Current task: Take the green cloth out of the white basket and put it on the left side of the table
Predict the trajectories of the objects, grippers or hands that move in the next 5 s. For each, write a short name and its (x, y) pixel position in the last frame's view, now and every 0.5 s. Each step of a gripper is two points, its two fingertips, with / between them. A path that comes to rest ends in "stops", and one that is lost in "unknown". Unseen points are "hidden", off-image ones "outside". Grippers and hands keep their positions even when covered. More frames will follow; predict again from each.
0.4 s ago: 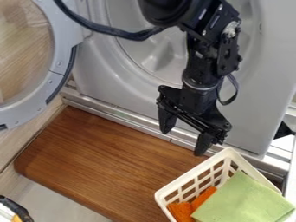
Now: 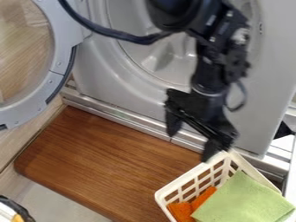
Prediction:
green cloth: (243, 207) (243, 207) (243, 207) (243, 207) (243, 207) (243, 207) (243, 207) (243, 207) (242, 206) (240, 205) (241, 201)
black robot gripper: (171, 136)/(204, 162) (211, 163)/(243, 187) (251, 189)/(281, 212) (269, 206)/(291, 220) (271, 216)/(283, 220) (289, 208)/(294, 213) outside (286, 204)/(294, 220) (275, 203)/(290, 220) (261, 203)/(282, 220) (256, 192)/(276, 208)

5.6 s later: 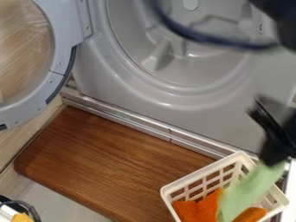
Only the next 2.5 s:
green cloth: (247, 191) (176, 172) (106, 152) (81, 142) (86, 139) (91, 135)
black robot gripper: (264, 162)/(271, 166) (187, 143)/(193, 147) (110, 125)/(116, 128) (80, 113)/(88, 116) (83, 105)/(92, 109) (85, 98)/(96, 101)

